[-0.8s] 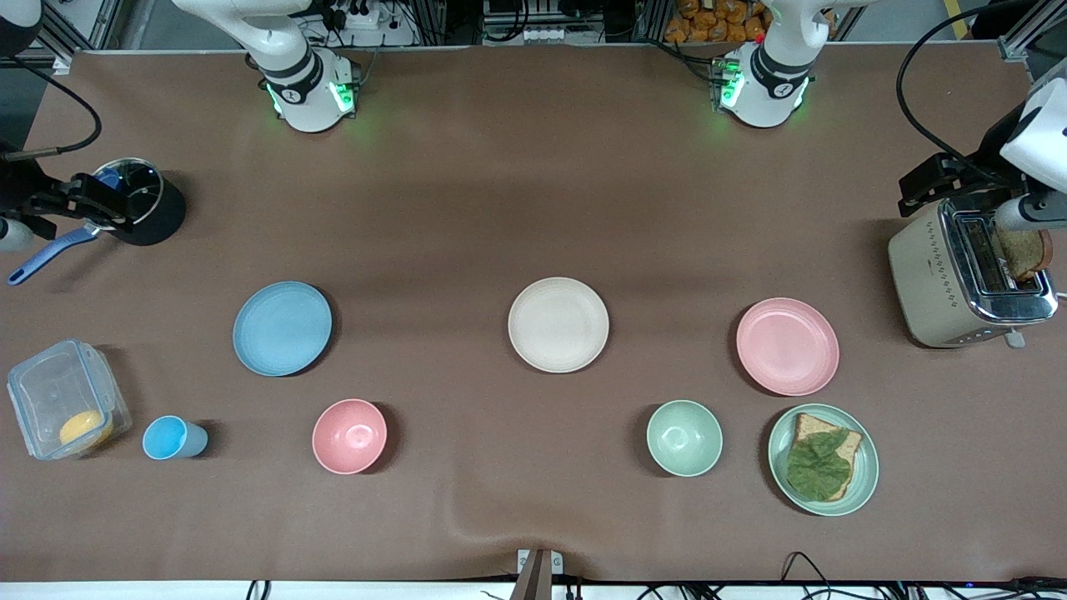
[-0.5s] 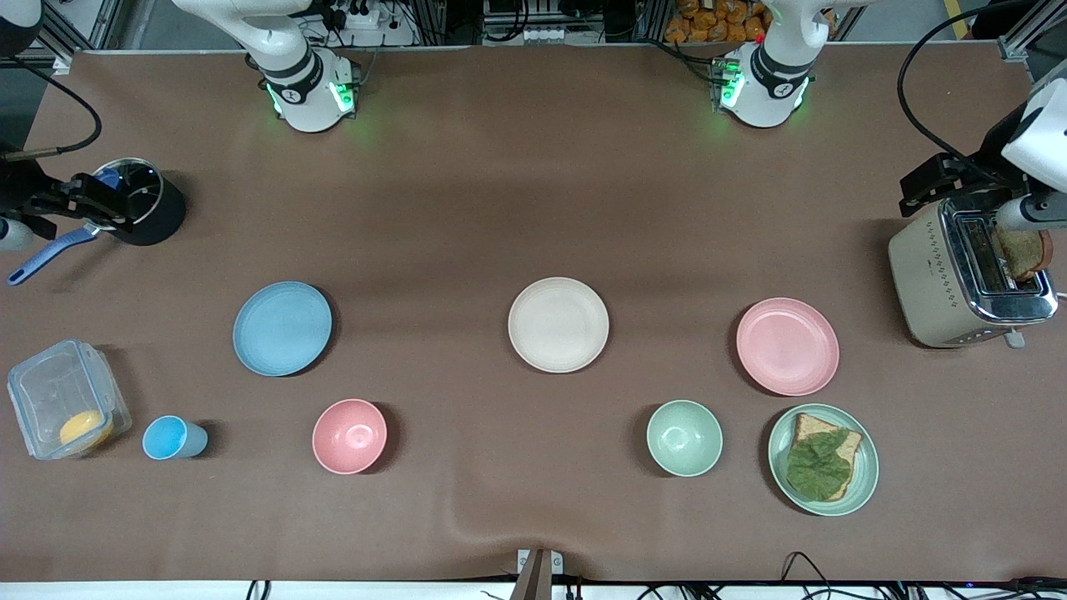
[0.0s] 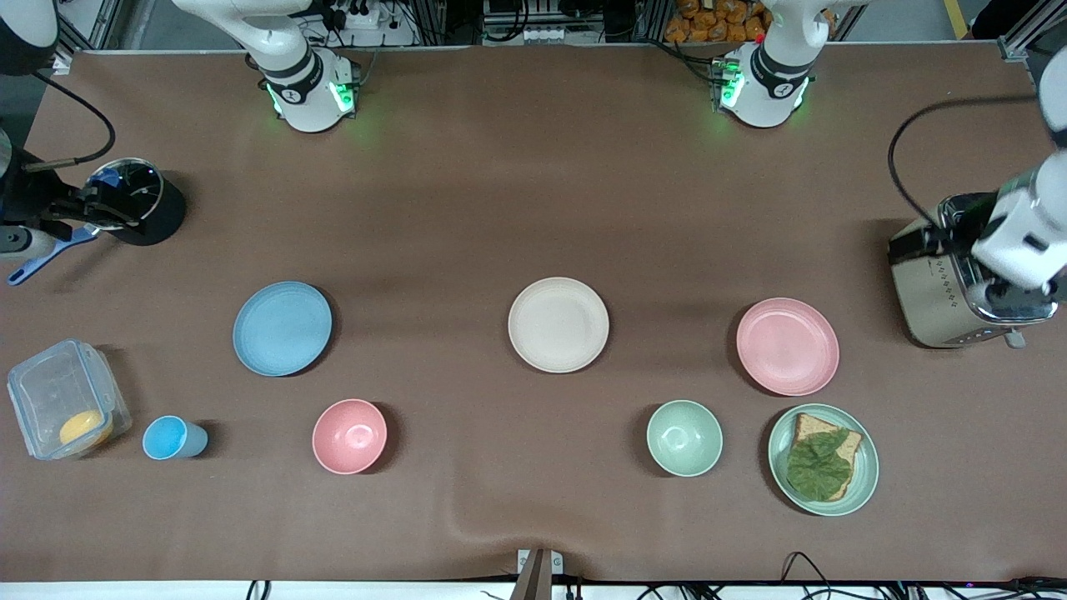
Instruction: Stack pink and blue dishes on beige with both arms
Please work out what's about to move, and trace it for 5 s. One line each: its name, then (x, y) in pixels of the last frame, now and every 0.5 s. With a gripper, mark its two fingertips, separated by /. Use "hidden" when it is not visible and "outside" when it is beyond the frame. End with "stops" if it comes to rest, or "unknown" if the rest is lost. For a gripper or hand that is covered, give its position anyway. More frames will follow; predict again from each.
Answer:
blue plate: (282, 328) (282, 328) (282, 328) (282, 328) (282, 328) (280, 325) (285, 323) (295, 326) (311, 330) (337, 329) (363, 328)
pink plate: (787, 347) (787, 347) (787, 347) (787, 347) (787, 347) (791, 344) (784, 342) (751, 336) (689, 321) (642, 309) (594, 297)
robot's left gripper: (893, 257)/(957, 251) (839, 306)/(888, 299) (817, 330)/(858, 322) (819, 332)/(857, 324) (825, 332)/(853, 326) (824, 332)/(842, 328) (837, 337)/(840, 336) (809, 326)/(812, 326) (732, 309)/(734, 309) (673, 294)/(676, 294) (639, 292)/(642, 292)
robot's right gripper: (73, 235)/(141, 230) (135, 272)/(192, 267) (179, 300)/(226, 301) (213, 319)/(255, 319) (222, 319)/(261, 316) (227, 319)/(248, 317) (241, 319)/(244, 319) (246, 323)/(248, 322) (252, 326)/(254, 326) (280, 320)/(283, 321) (316, 311)/(318, 312)

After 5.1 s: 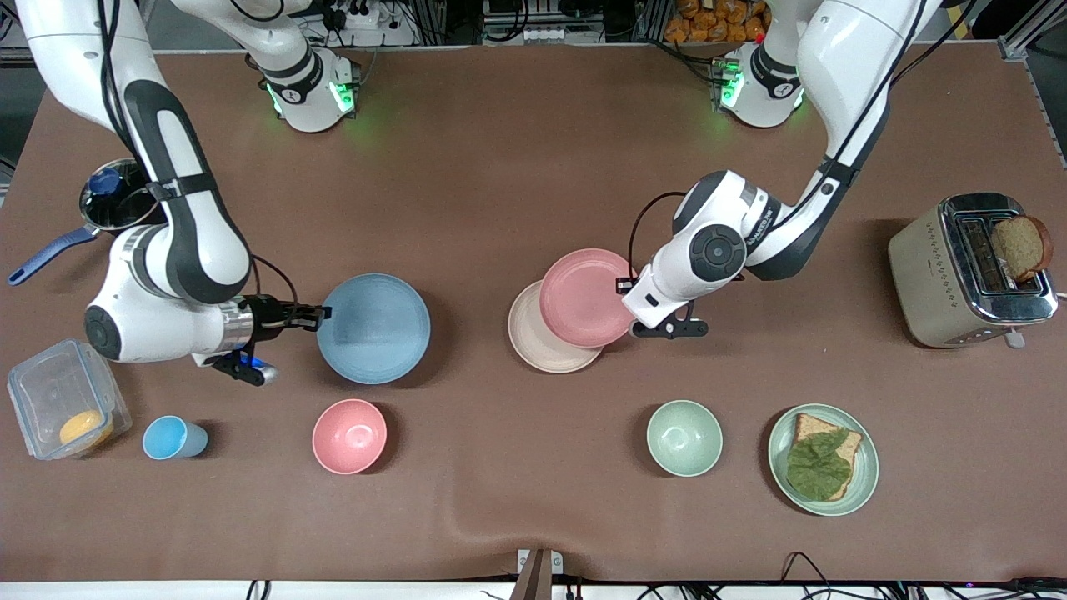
blue plate: (373, 328) (402, 324) (412, 301) (416, 296) (419, 307) (457, 310) (512, 308) (544, 307) (545, 315) stops
pink plate: (592, 298) (578, 306) (568, 303) (565, 312) stops
robot's left gripper: (636, 293)/(639, 293) (622, 302)/(625, 302) (613, 299)/(615, 299) (611, 309)/(613, 309) (611, 311)/(613, 311) (605, 323)/(630, 322) (756, 331)/(813, 325) (889, 295)/(962, 286) (909, 279)/(985, 268) (912, 239)/(989, 230) (913, 225)/(989, 216)
robot's right gripper: (325, 309)/(327, 310) (358, 299)/(360, 300) (365, 275)/(367, 276) (369, 271)/(371, 272) (370, 283)/(372, 284) (408, 286)/(411, 287) (474, 279)/(476, 280) (501, 278)/(503, 279) (498, 276)/(518, 291) (375, 298)/(413, 316) (281, 318)/(325, 322)

